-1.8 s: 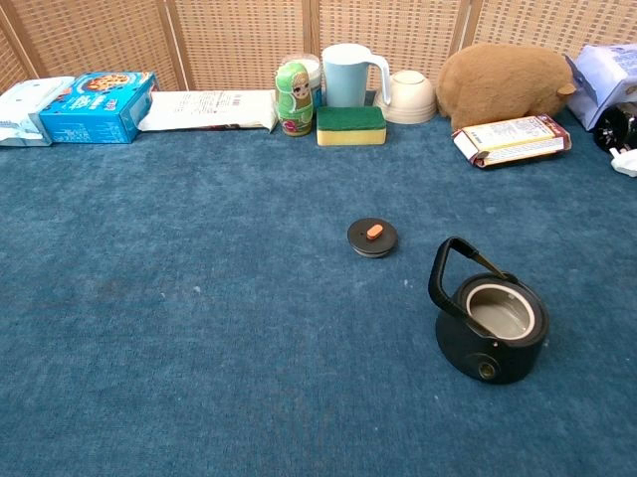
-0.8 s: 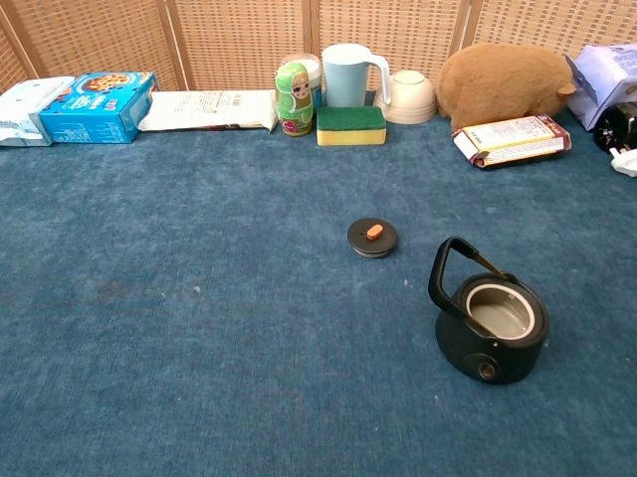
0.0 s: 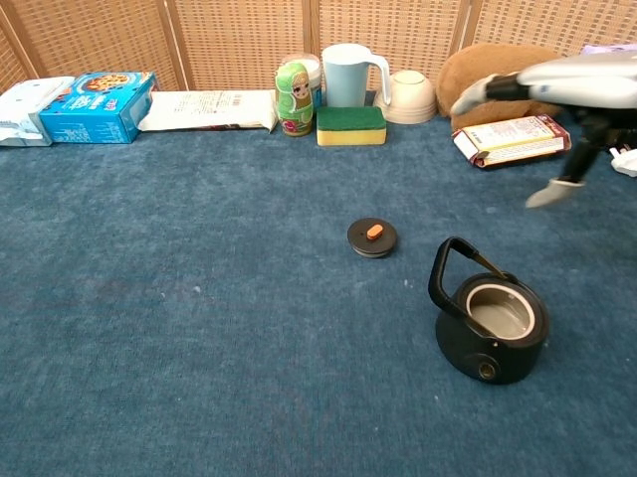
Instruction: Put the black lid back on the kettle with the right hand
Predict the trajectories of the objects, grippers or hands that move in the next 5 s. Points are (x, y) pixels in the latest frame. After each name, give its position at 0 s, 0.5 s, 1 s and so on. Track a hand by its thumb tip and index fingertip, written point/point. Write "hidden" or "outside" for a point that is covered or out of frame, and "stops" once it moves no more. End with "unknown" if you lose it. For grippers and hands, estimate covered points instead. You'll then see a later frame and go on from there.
black lid with orange knob: (372, 237) (372, 237) (372, 237) (372, 237) (372, 237) (374, 240) (373, 222) (404, 177) (482, 162) (543, 213) (545, 270)
five-fingered robot hand: (529, 205)/(453, 112) (470, 225)/(400, 148) (431, 251)/(367, 192) (412, 256)/(359, 209) (401, 256)/(356, 214) (395, 256)/(357, 220) (392, 239)/(357, 203) (425, 196)/(383, 156) (510, 181)/(456, 138) (578, 235)/(510, 188) (583, 293)/(510, 244)

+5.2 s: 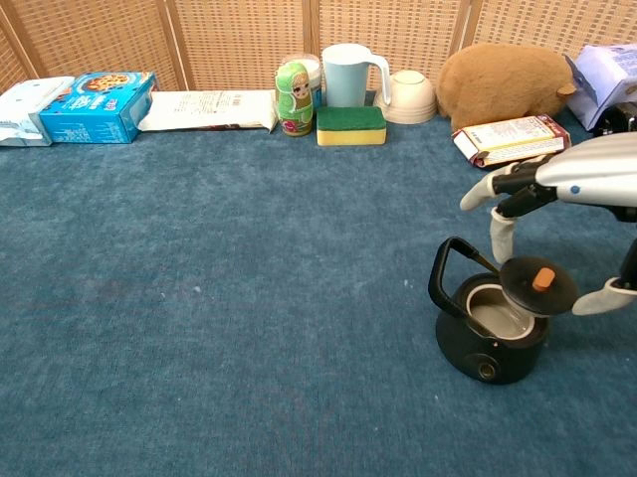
black lid with orange knob: (538, 286) (509, 292) (503, 300) (501, 302) (501, 303) (501, 303) (501, 303) (499, 302) (495, 300) (499, 306) (501, 306)
five-fingered robot hand: (575, 310)/(503, 260) (543, 315)/(475, 268) (538, 318)/(470, 270) (538, 301)/(464, 249) (524, 286)/(436, 208) (508, 287)/(413, 187) (492, 292)/(402, 189) (479, 287)/(393, 184) (465, 286)/(384, 187) (468, 285)/(383, 178) (459, 284)/(378, 179)

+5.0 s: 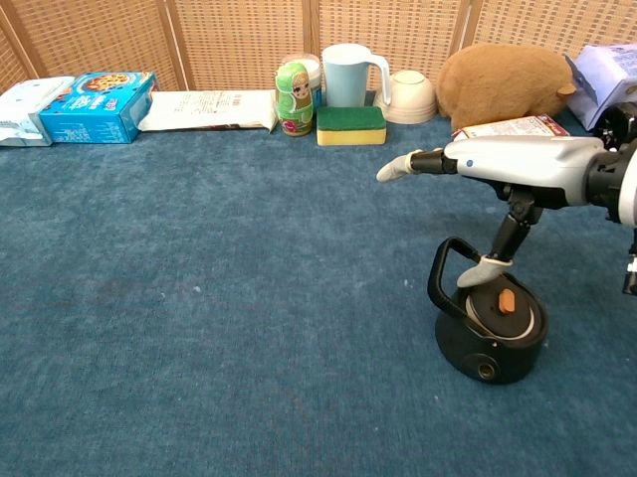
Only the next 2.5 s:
five-fingered robot hand: (459, 284)/(378, 179) (460, 286)/(380, 183) (460, 287)/(379, 185) (457, 278)/(375, 174) (538, 218)/(457, 106) outside

